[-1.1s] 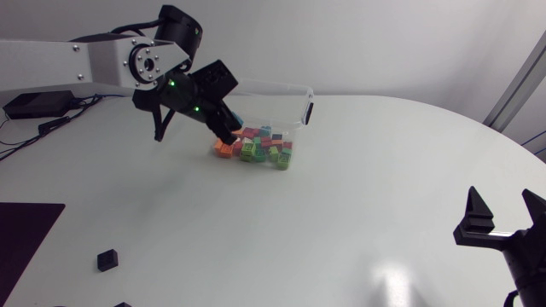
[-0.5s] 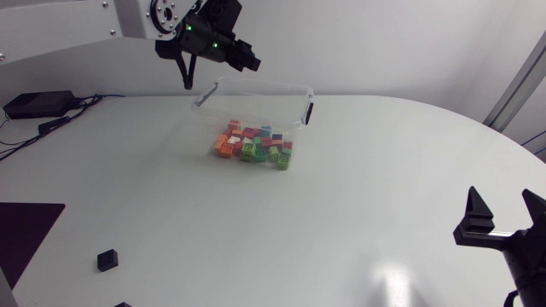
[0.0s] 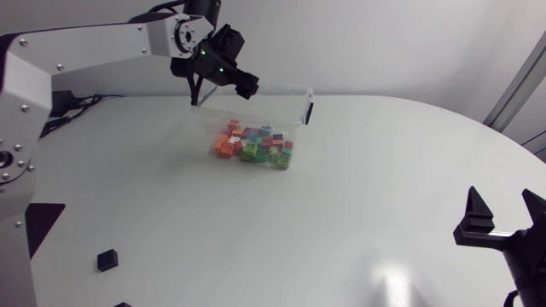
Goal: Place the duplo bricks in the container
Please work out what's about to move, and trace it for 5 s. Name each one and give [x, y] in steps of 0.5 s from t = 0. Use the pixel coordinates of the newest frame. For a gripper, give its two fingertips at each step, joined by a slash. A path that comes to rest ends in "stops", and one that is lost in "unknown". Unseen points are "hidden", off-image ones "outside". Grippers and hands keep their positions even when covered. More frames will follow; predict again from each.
black duplo brick: [123, 305] [123, 305] [123, 305] hidden hidden hidden hidden hidden [250, 119] [254, 145] [254, 145]
robot's left gripper: [235, 83]/[256, 95] [160, 107]/[180, 137] [105, 225]/[109, 269] [110, 281]/outside [121, 300]/outside [169, 229]/[172, 238] [228, 131]/[233, 136] [240, 77]/[246, 80] [229, 95]/[251, 107] [142, 86]/[168, 113] [108, 176]/[117, 209]

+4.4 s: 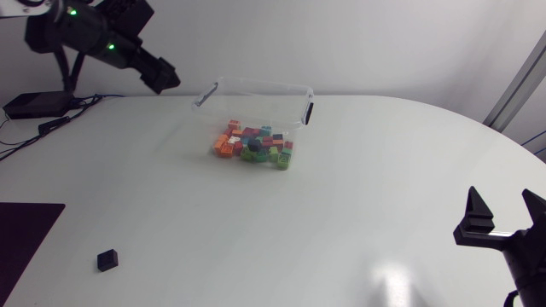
black duplo brick: [108, 260] [108, 260] [108, 260] [108, 260] [109, 250] [109, 245] hidden [239, 97] [224, 130] [218, 141] [218, 141]
robot's left gripper: [155, 67]/[184, 89] [112, 166]/[124, 198] [105, 223]/[101, 262] [112, 234]/[108, 271] [114, 252]/[111, 276] [142, 208]/[142, 220] [215, 118]/[221, 125] [234, 80]/[243, 84] [213, 81]/[238, 93] [139, 67]/[176, 83] [77, 82]/[125, 97]

